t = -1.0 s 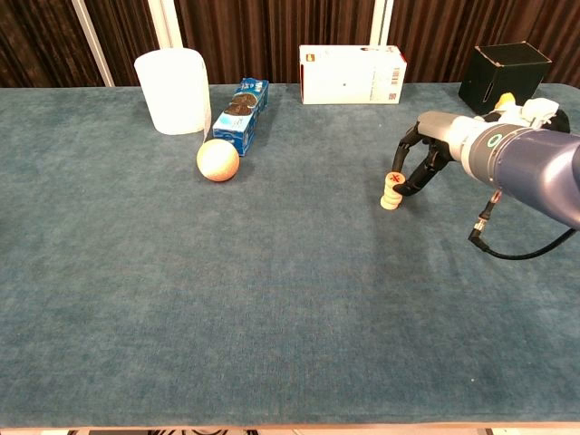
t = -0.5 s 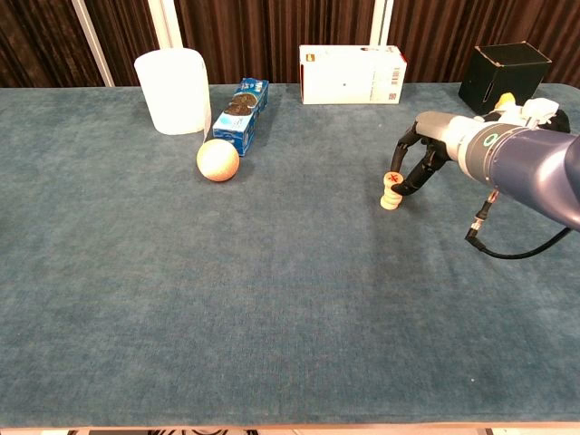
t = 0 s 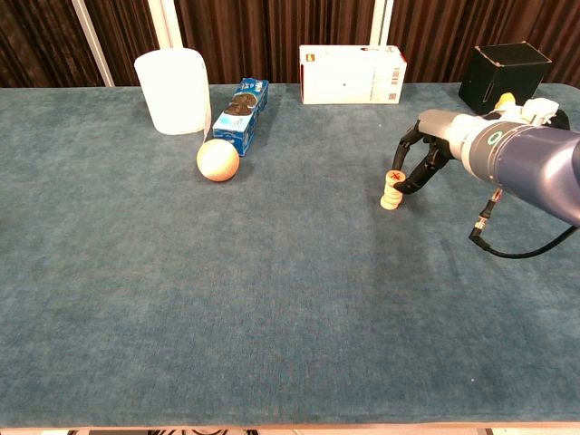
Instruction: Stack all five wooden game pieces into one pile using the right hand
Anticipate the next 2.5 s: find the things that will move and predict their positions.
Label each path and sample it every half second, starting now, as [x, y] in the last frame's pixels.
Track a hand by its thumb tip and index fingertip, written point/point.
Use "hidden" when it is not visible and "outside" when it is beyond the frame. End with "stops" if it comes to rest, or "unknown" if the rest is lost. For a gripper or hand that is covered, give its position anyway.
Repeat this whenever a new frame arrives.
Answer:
right robot hand: [397, 187]/[396, 169] [401, 186]/[398, 171] [403, 150]/[396, 118] [441, 131]/[420, 76] outside outside

